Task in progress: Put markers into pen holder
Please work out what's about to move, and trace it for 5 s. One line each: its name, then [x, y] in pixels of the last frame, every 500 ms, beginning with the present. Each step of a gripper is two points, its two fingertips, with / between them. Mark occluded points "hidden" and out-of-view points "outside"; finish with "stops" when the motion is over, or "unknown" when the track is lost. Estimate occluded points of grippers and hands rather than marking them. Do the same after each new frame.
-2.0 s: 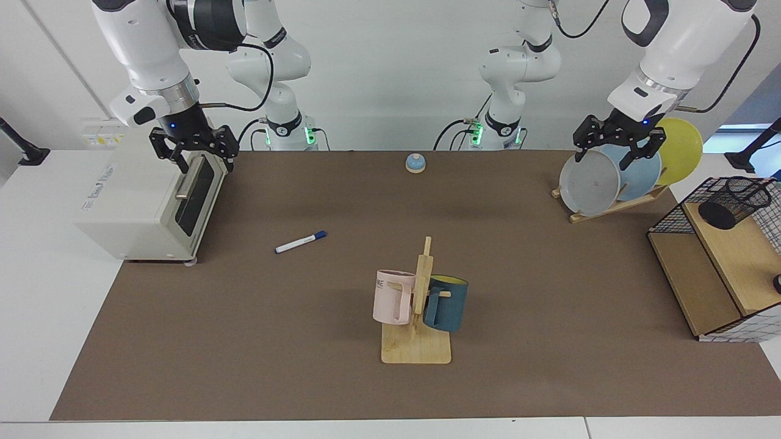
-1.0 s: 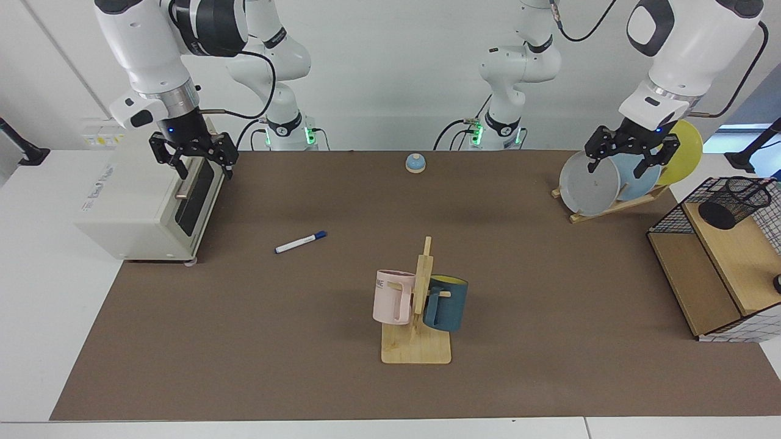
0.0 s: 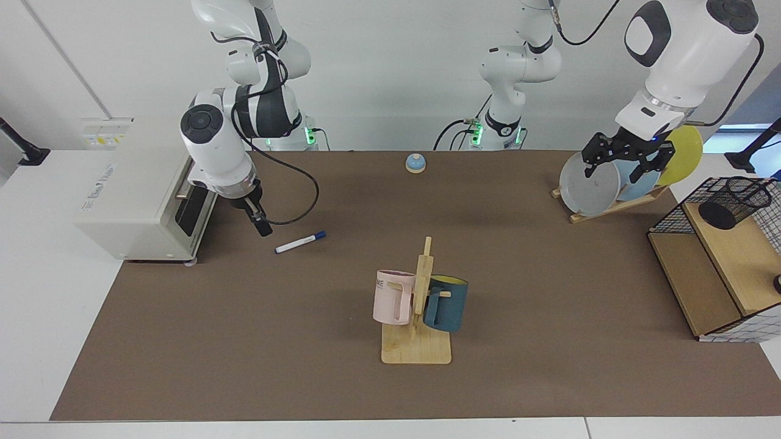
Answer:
white marker with blue cap: [300, 241] [300, 241] [300, 241] [300, 241] [300, 241] [300, 241] [303, 241] [308, 230] [321, 204] [371, 174] [437, 165]
robot's left gripper: [588, 176]/[631, 181] [586, 181]/[628, 185] [586, 181]/[627, 186] [585, 181]/[626, 186] [586, 181]/[627, 186] [586, 182]/[627, 186] [586, 182]/[627, 186] [585, 180]/[627, 188] [571, 173]/[612, 192] [548, 170]/[579, 196] [522, 166]/[542, 195]
robot's right gripper: [256, 207]/[269, 233] [273, 225]/[281, 252] [282, 231]/[290, 257] [284, 233]/[292, 258] [283, 234]/[292, 259] [282, 242]/[288, 258] [286, 248]/[287, 253] [292, 238]/[294, 243] [295, 213]/[297, 217] [357, 180]/[358, 185] [416, 173]/[416, 178]

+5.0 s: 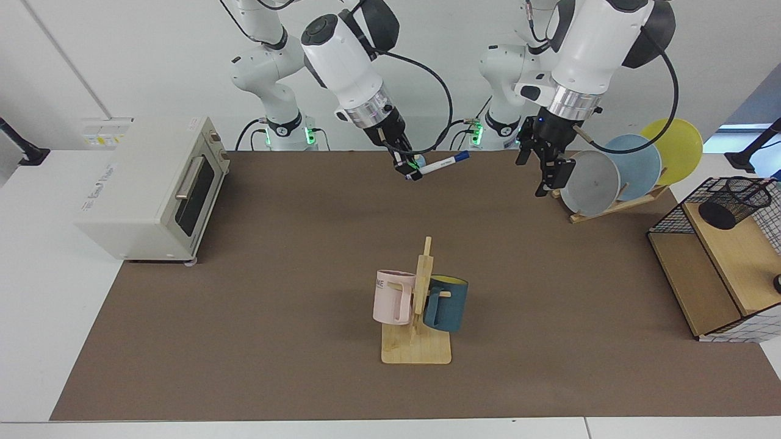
white marker with blue cap: [439, 165] [447, 165] [448, 165] [448, 165] [458, 167] [514, 181] [607, 192] [707, 183] [753, 165] [767, 175] [765, 190]
robot's left gripper: [521, 166]/[540, 195] [486, 153]/[498, 182] [464, 144]/[473, 172] [461, 161]/[464, 168] [462, 163]/[463, 168] [521, 173]/[525, 179] [623, 180]/[630, 185] [729, 165]/[738, 170] [779, 142]/outside outside outside
robot's right gripper: [416, 173]/[417, 178] [426, 173]/[426, 178] [428, 173]/[428, 177] [428, 172]/[429, 177] [428, 173]/[428, 178] [387, 171]/[395, 195] [309, 181]/[329, 200] [251, 167]/[282, 180] [201, 154]/[239, 158] [181, 158]/[223, 157] [171, 160]/[213, 160]

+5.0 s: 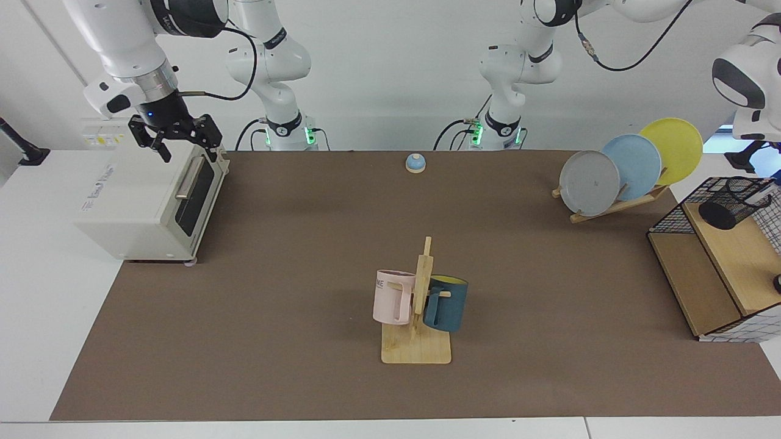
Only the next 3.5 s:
white marker with blue cap: [765, 190] [751, 200] [746, 198] stops
robot's left gripper: outside [739, 181]/outside [625, 207]/[670, 226] [567, 208]/[610, 220] [557, 192]/[601, 199] [578, 179]/[622, 184] [575, 173]/[619, 180] [572, 171]/[614, 176]

